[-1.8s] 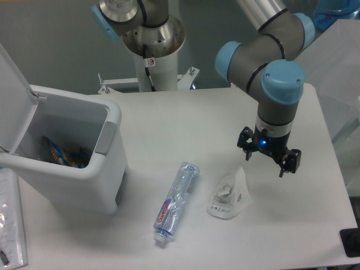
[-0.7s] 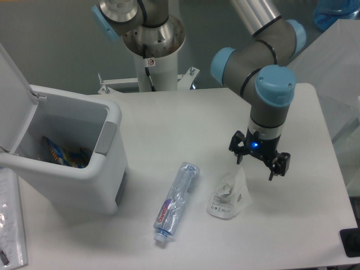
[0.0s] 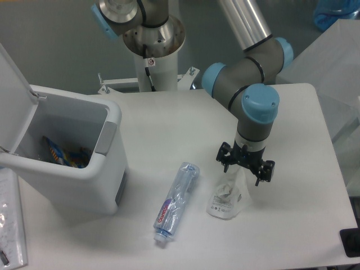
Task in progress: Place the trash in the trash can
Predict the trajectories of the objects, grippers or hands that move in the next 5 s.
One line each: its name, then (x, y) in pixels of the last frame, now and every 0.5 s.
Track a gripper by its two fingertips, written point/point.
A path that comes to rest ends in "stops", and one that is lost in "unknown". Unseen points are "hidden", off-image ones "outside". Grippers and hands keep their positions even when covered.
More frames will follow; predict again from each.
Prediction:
white plastic wrapper: (230, 196) (230, 196) (235, 207) (240, 219) (228, 224) (177, 205) (129, 165) (86, 137) (76, 140) (81, 152) (83, 156)
gripper: (255, 183)/(226, 171) (254, 190)/(227, 178) (240, 186)/(240, 186) (251, 196)/(251, 196) (233, 204)/(233, 204) (182, 188)/(182, 188) (139, 152)/(139, 152) (99, 125)/(99, 125) (76, 124)/(65, 118) (87, 123)/(52, 106) (174, 154)/(132, 143)

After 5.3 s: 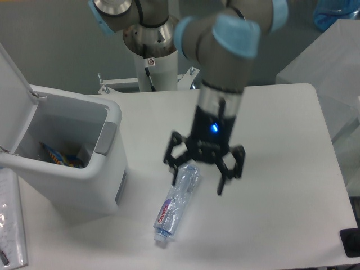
clear plastic bottle: (177, 201) (177, 201) (177, 201) (177, 201) (177, 201) (177, 201) (177, 201) (178, 198) (181, 192) (183, 182) (171, 165)
gripper: (220, 191)/(178, 183) (212, 231)/(176, 224) (189, 231)/(157, 222) (177, 240)/(147, 229) (179, 242)/(149, 232) (176, 245)/(154, 238) (170, 243)/(161, 240) (170, 242)/(164, 240) (175, 238)/(170, 236) (182, 223)/(176, 221) (169, 204)/(161, 201)

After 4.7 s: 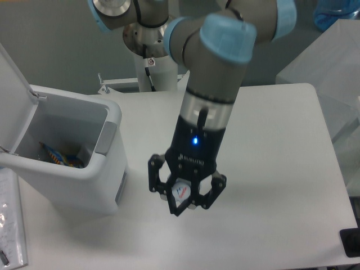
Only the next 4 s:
clear plastic bottle: (183, 177) (161, 155) (123, 127) (75, 101) (70, 112) (62, 126) (63, 147) (66, 156) (66, 156)
gripper: (179, 215)/(172, 213) (152, 187)/(144, 184) (97, 138)/(89, 133) (33, 97)/(26, 91) (18, 106)/(12, 100) (26, 121)/(15, 108) (29, 122)/(14, 104) (35, 126)/(16, 106) (142, 145)/(102, 118)

